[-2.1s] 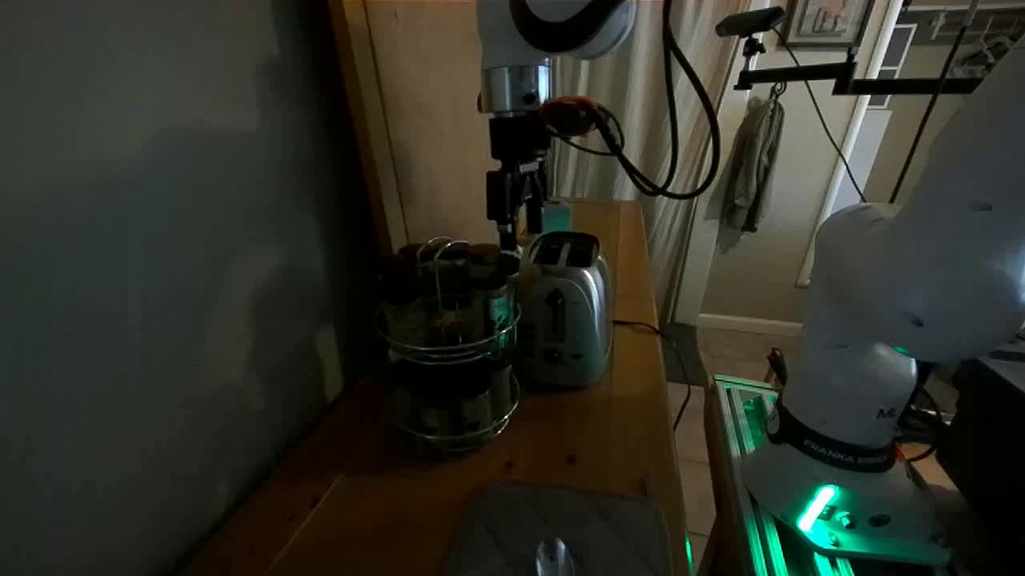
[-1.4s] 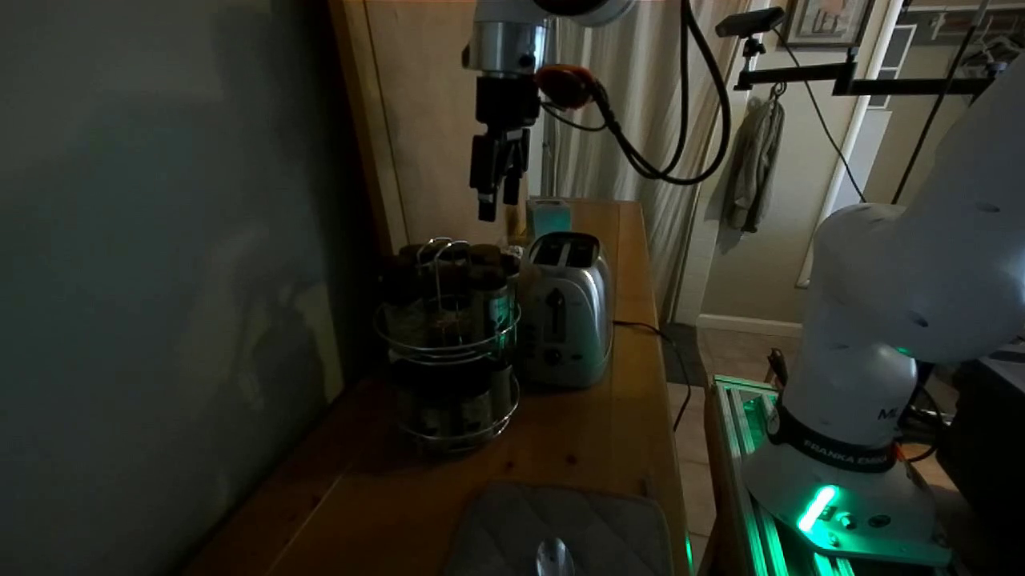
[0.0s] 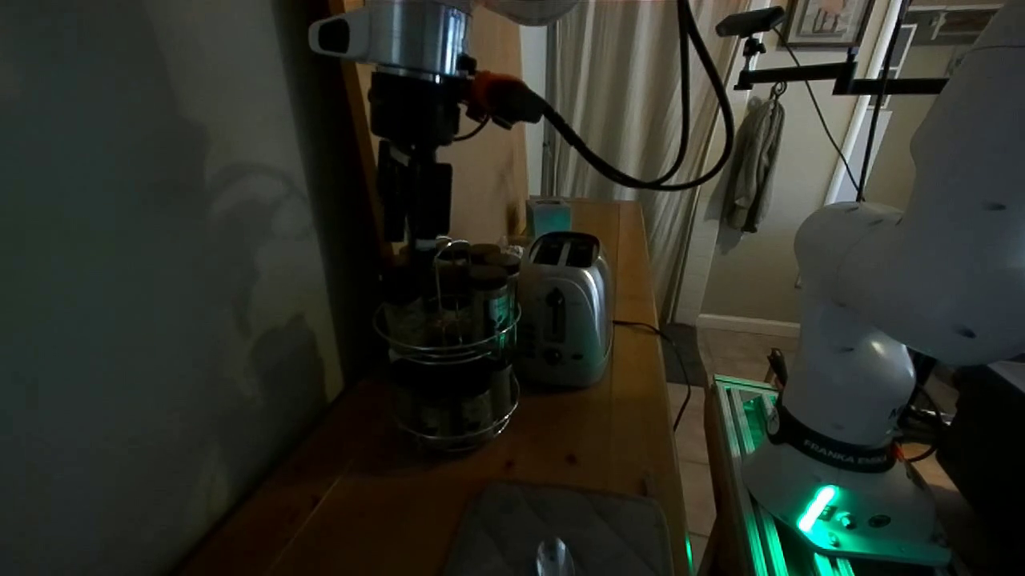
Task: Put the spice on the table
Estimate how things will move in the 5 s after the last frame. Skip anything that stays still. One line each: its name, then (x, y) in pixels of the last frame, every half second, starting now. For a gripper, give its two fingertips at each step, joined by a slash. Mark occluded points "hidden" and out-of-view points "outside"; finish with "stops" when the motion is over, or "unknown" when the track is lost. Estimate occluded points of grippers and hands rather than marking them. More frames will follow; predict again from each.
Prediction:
gripper: (395, 240)/(418, 270) (393, 265)/(423, 298) (388, 267)/(422, 300) (389, 275)/(413, 299) (385, 267)/(417, 299) (387, 267)/(423, 300) (395, 272)/(434, 303) (401, 285)/(424, 304) (397, 283)/(418, 301) (367, 241)/(386, 259) (378, 261)/(400, 274)

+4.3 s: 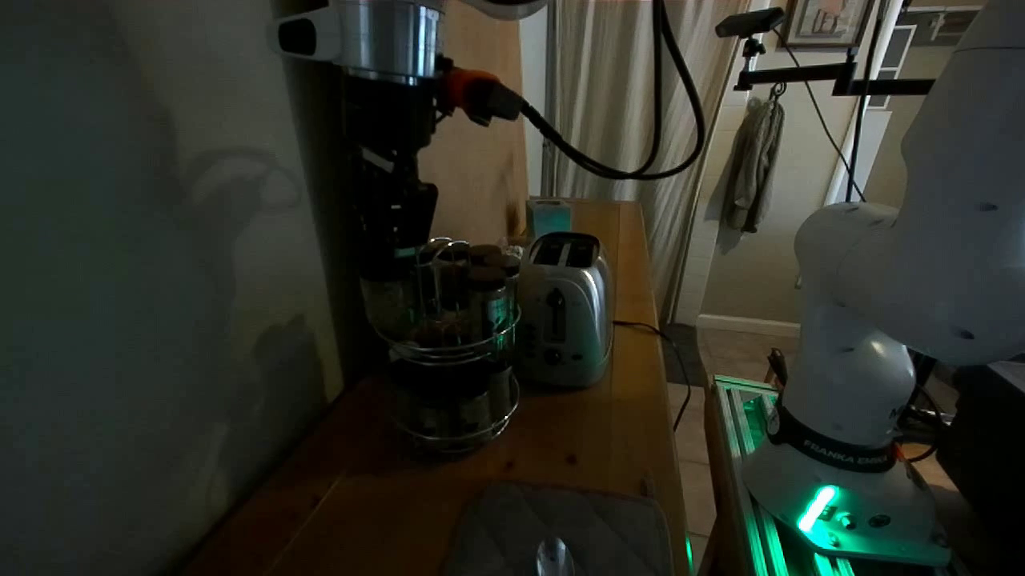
glass spice jar with black lid: (391, 291) (404, 317) (418, 344) (433, 375) (450, 426) (426, 492) (415, 515) (407, 526) (399, 534) stops
gripper: (378, 257)/(397, 276) (366, 245)/(386, 261) (407, 301)/(433, 312) (418, 326)/(446, 337) (435, 388)/(470, 401) (411, 454)/(450, 474) (407, 495)/(449, 516) (394, 510)/(434, 532) (383, 508)/(428, 536) (366, 487)/(433, 528) (326, 416)/(399, 465)

